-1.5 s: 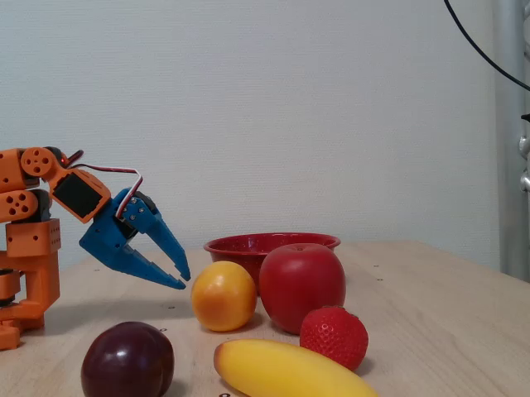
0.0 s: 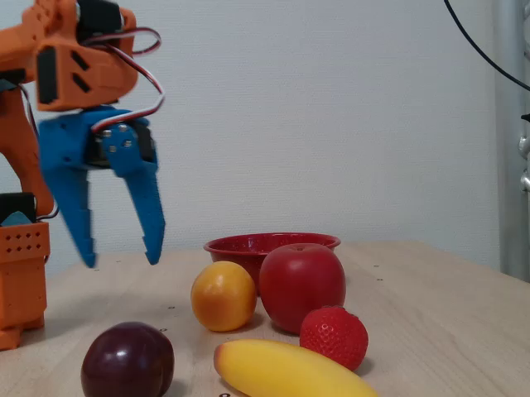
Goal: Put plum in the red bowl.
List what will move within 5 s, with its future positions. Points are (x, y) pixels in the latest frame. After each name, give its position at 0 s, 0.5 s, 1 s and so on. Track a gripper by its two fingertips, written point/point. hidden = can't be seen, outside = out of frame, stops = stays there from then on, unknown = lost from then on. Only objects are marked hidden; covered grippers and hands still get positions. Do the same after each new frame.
dark purple plum: (128, 365) (128, 365) (128, 365) (128, 365) (128, 365) (128, 365) (128, 365) (128, 365) (127, 365) (126, 366) (120, 342)
blue robot gripper: (92, 266)/(154, 263) (46, 285)/(183, 264) (42, 328)/(198, 315) (49, 362)/(208, 359) (60, 379)/(218, 380) (67, 386)/(227, 384) (68, 392)/(222, 390) (68, 395)/(209, 395) (77, 395)/(197, 395) (80, 393)/(179, 395) (75, 369)/(174, 375)

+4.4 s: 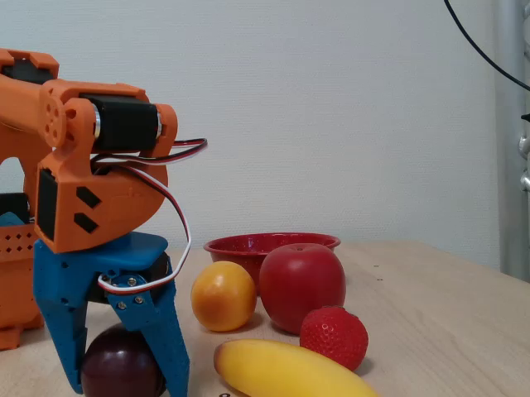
dark purple plum: (126, 366) (123, 354) (129, 285) (206, 179) (193, 155) (227, 164) (248, 206) (268, 247) (271, 258) stops
blue robot gripper: (80, 393)/(180, 395) (77, 381)/(176, 386) (86, 312)/(183, 317) (176, 209)/(255, 193) (176, 183)/(232, 159) (224, 194)/(257, 156) (239, 221)/(273, 180) (254, 248)/(288, 203) (248, 236)/(270, 205) (235, 214)/(244, 201) (216, 254)/(220, 245)

